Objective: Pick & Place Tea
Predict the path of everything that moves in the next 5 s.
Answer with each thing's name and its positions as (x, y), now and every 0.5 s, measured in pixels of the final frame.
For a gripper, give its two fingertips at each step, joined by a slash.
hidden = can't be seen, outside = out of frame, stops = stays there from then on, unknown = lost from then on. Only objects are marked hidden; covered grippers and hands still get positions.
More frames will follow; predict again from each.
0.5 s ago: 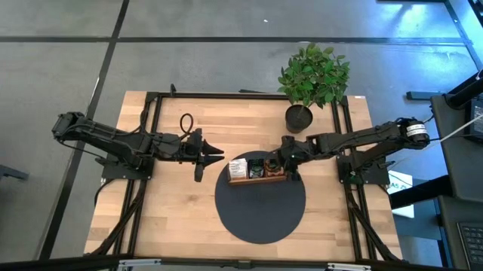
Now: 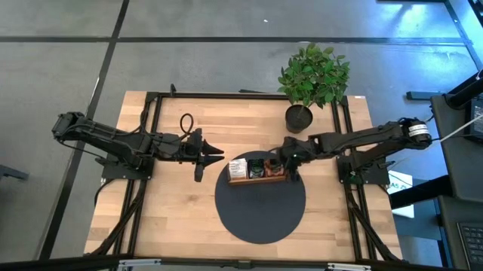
robot's left gripper: (224, 153)/(224, 157) (224, 153)/(224, 157) (224, 153)/(224, 157) (223, 149)/(224, 154) (223, 149)/(224, 153) (223, 149)/(224, 153) (223, 149)/(224, 153) (221, 147)/(222, 151) (203, 139)/(204, 143) (196, 138)/(196, 141) (189, 132)/(190, 134)
robot's right gripper: (277, 166)/(277, 166) (278, 161)/(278, 161) (279, 163)/(279, 162) (279, 163)/(279, 162) (278, 163)/(279, 163) (278, 167)/(278, 166) (276, 167)/(277, 162) (287, 163)/(287, 158) (298, 158)/(298, 154) (305, 150)/(305, 146) (311, 141)/(312, 136)

